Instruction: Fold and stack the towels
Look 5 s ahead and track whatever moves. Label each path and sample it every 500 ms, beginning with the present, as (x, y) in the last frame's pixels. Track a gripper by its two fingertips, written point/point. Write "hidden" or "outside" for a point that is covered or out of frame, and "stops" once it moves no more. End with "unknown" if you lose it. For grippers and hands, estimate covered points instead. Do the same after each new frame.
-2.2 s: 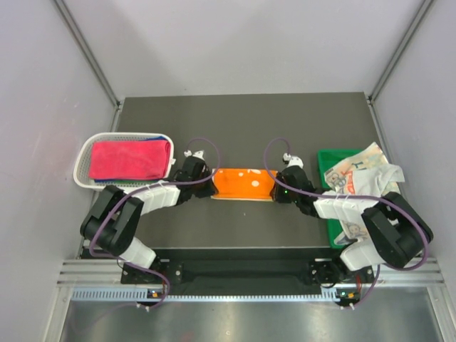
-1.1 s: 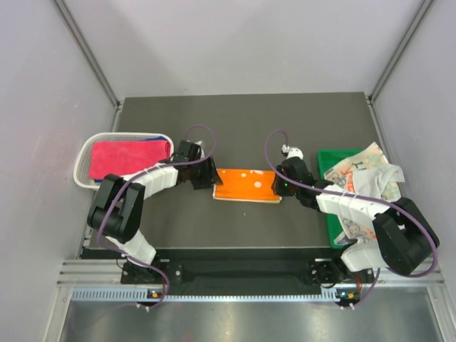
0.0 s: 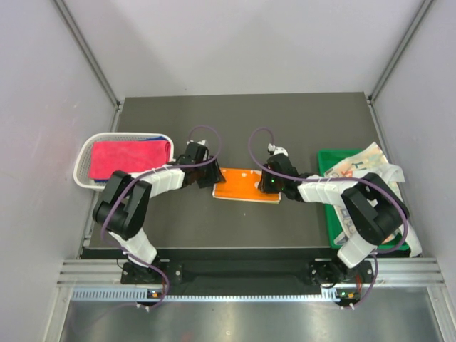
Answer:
orange polka-dot towel: (247, 185) (248, 186) (213, 175) (169, 151) (155, 138) (146, 142) (139, 154) (136, 157) (132, 159) stops
robot's left gripper: (215, 185)/(225, 182) (223, 186)/(223, 186) (190, 168)/(190, 168) (144, 141)/(145, 141) (122, 127)/(122, 127) (113, 130)/(113, 130) (108, 157)/(109, 157) (104, 162)/(119, 156) (165, 151)/(181, 149) (217, 173)/(231, 176) (218, 179)/(232, 183)
robot's right gripper: (259, 186)/(262, 186) (258, 187)/(261, 187) (253, 177)/(257, 177) (252, 176)/(256, 176) (251, 176)/(255, 175) (250, 178)/(254, 177) (245, 183)/(248, 182) (245, 182)/(250, 181) (261, 168)/(270, 168) (330, 176)/(346, 183) (336, 185)/(351, 194)

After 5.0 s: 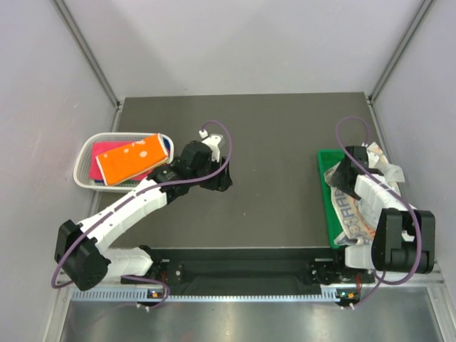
light grey towel: (378, 194) (377, 192) (373, 187) (373, 186) (375, 187) (356, 170) (310, 150) (257, 179) (239, 188) stops
robot's left gripper: (218, 179)/(232, 183) (218, 179)/(231, 182) (218, 180)/(231, 183) (218, 180)/(231, 183) (217, 182)/(231, 185) (216, 180)/(230, 184) (193, 157)/(207, 156) (181, 147)/(195, 144) (199, 166)/(211, 163) (205, 170)/(215, 168) (208, 169)/(217, 168)
robot's right gripper: (336, 185)/(351, 194) (340, 179)/(340, 179) (338, 160)/(343, 163) (349, 173)/(363, 182) (355, 195)/(359, 199) (364, 176)/(364, 176) (284, 113)/(284, 113) (238, 209)/(241, 208) (251, 181)/(263, 179) (261, 164)/(272, 164) (265, 161)/(276, 161)

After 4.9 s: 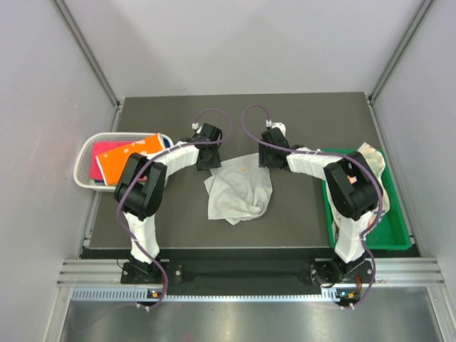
light grey towel: (239, 188) (239, 186) (238, 182) (234, 165) (237, 145) (235, 148) (242, 152) (248, 162) (249, 166) (249, 163) (249, 174)
robot's left gripper: (206, 169)/(216, 167) (213, 165)/(213, 165) (212, 160)/(212, 160) (210, 142)/(210, 142) (201, 122)/(201, 122) (199, 112)/(199, 112) (190, 115)/(190, 115) (197, 100)/(197, 100) (220, 106)/(220, 106) (218, 115)/(218, 115) (222, 149)/(222, 149)
robot's right gripper: (263, 162)/(274, 162) (263, 156)/(275, 157) (266, 154)/(267, 154) (267, 148)/(267, 148) (274, 117)/(274, 117) (281, 111)/(281, 111) (290, 110)/(290, 110) (283, 95)/(283, 95) (271, 107)/(271, 107) (278, 110)/(278, 110) (282, 151)/(282, 151)

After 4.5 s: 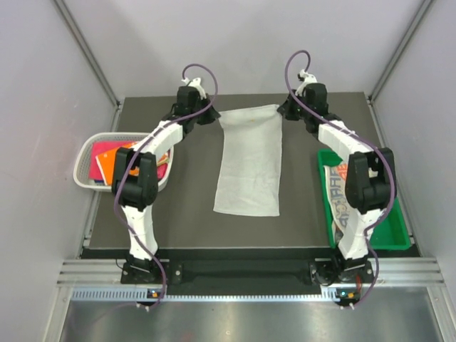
light grey towel: (249, 162) (249, 174) (248, 182) stops
robot's left gripper: (218, 115)/(218, 115) (222, 149)/(222, 149) (217, 161)/(217, 161) (216, 173)/(216, 173) (216, 175)/(216, 175) (215, 186)/(215, 186) (212, 192)/(215, 192) (213, 191)/(216, 191) (213, 200)/(219, 200) (212, 203)/(217, 203) (213, 205)/(215, 204)
robot's right gripper: (278, 110)/(278, 110) (282, 151)/(282, 151) (280, 164)/(280, 164) (279, 176)/(279, 176) (278, 182)/(278, 182) (277, 191)/(277, 191) (277, 195)/(281, 196) (278, 193)/(283, 194) (275, 204)/(280, 204) (274, 208)/(279, 209) (275, 208)/(277, 208)

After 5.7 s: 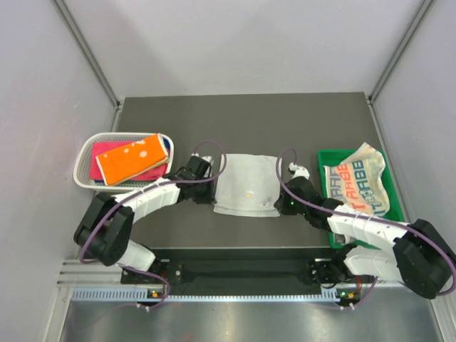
robot's left gripper: (215, 202)/(215, 202) (215, 200)/(215, 200) (215, 206)/(215, 206) (213, 214)/(213, 214) (213, 194)/(218, 194) (232, 160)/(232, 160) (228, 161)/(229, 161) (226, 160)/(226, 160) (221, 155)/(225, 154) (214, 160)/(220, 159) (211, 164)/(216, 164)
robot's right gripper: (276, 204)/(276, 204) (278, 204)/(278, 204) (276, 207)/(276, 207) (278, 214)/(278, 214) (277, 201)/(283, 201) (255, 160)/(256, 160) (249, 160)/(249, 160) (269, 157)/(269, 157) (277, 150)/(281, 151) (274, 159)/(282, 160) (274, 161)/(280, 161)

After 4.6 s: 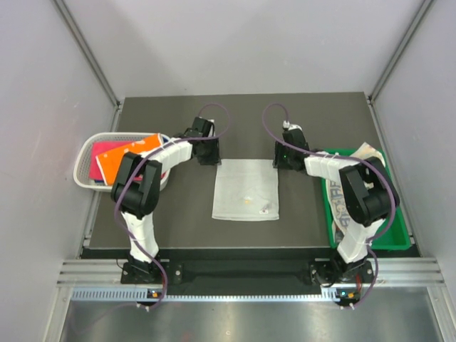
light grey towel: (246, 190) (246, 189) (245, 188) (245, 187) (246, 182) (248, 176) (249, 175) (249, 182) stops
robot's left gripper: (214, 164)/(220, 163) (211, 163)/(216, 163) (213, 161)/(218, 160) (216, 160)/(220, 159) (219, 156)/(219, 156) (220, 144)/(220, 144) (217, 153)/(217, 153) (216, 173)/(216, 173) (217, 182)/(217, 182) (215, 186)/(219, 186) (220, 165)/(224, 164)
robot's right gripper: (274, 164)/(281, 164) (274, 160)/(280, 160) (274, 158)/(277, 158) (274, 157)/(274, 157) (273, 153)/(273, 153) (275, 137)/(275, 137) (282, 149)/(282, 149) (281, 174)/(281, 174) (282, 180)/(282, 180) (280, 184)/(286, 184) (274, 173)/(280, 173)

